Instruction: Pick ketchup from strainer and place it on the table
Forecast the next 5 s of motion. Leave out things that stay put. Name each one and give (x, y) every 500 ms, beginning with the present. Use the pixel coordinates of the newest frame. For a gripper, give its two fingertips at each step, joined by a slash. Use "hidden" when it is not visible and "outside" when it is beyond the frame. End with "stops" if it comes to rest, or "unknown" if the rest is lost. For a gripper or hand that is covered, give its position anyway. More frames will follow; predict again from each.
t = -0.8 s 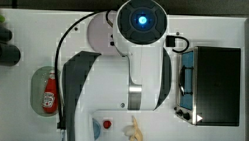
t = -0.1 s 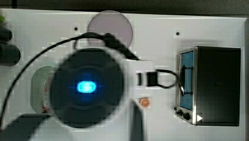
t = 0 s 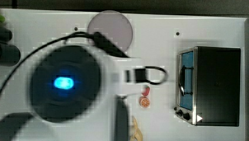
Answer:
red ketchup bottle: hidden hidden (51, 93) (51, 93) (51, 92) (52, 90) (52, 88) (41, 89) (29, 83) hidden hidden
gripper: (116, 87)/(93, 68) (59, 91)/(35, 84) (25, 99)/outside (46, 103)/(26, 104) (55, 105)/(37, 105) (59, 100)/(42, 100) (55, 97)/(43, 96) (45, 102)/(32, 100) (27, 96)/(11, 92) (55, 78)/(39, 73) (115, 58)/(103, 48)

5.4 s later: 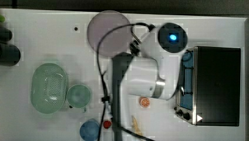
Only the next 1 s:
gripper: (146, 65)/(135, 54) (141, 84)/(132, 74) (134, 87)/(124, 78)

